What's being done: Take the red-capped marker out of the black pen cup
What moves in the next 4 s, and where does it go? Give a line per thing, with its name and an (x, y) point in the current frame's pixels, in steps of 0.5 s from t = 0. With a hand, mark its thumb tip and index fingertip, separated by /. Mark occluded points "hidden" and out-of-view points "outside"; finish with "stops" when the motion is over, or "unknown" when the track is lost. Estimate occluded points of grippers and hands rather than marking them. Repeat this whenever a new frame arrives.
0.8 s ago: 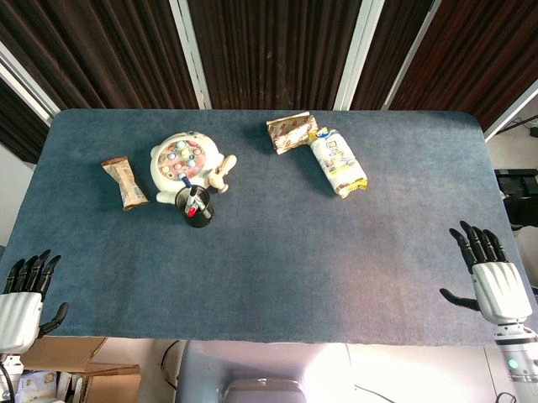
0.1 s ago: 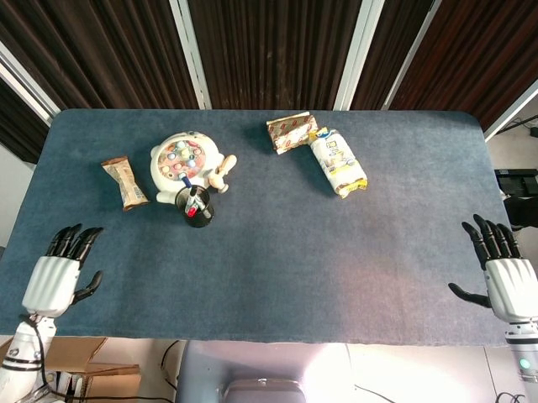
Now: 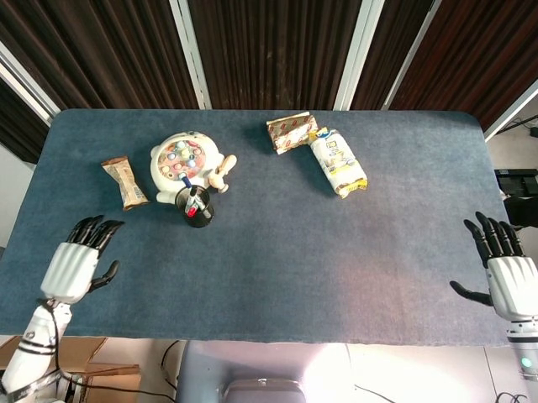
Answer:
red-capped marker: (194, 208) (194, 208) (194, 208) (193, 209) (195, 210) (195, 210) (207, 221) (238, 218) (249, 234)
left robot hand: (117, 261)/(124, 222) (157, 238)/(164, 211) (190, 218)/(198, 201) (189, 218)/(195, 202) (191, 218)/(195, 203) (188, 219)/(188, 205) (195, 231)/(195, 215) (231, 227)/(237, 211) (240, 232)/(251, 194)

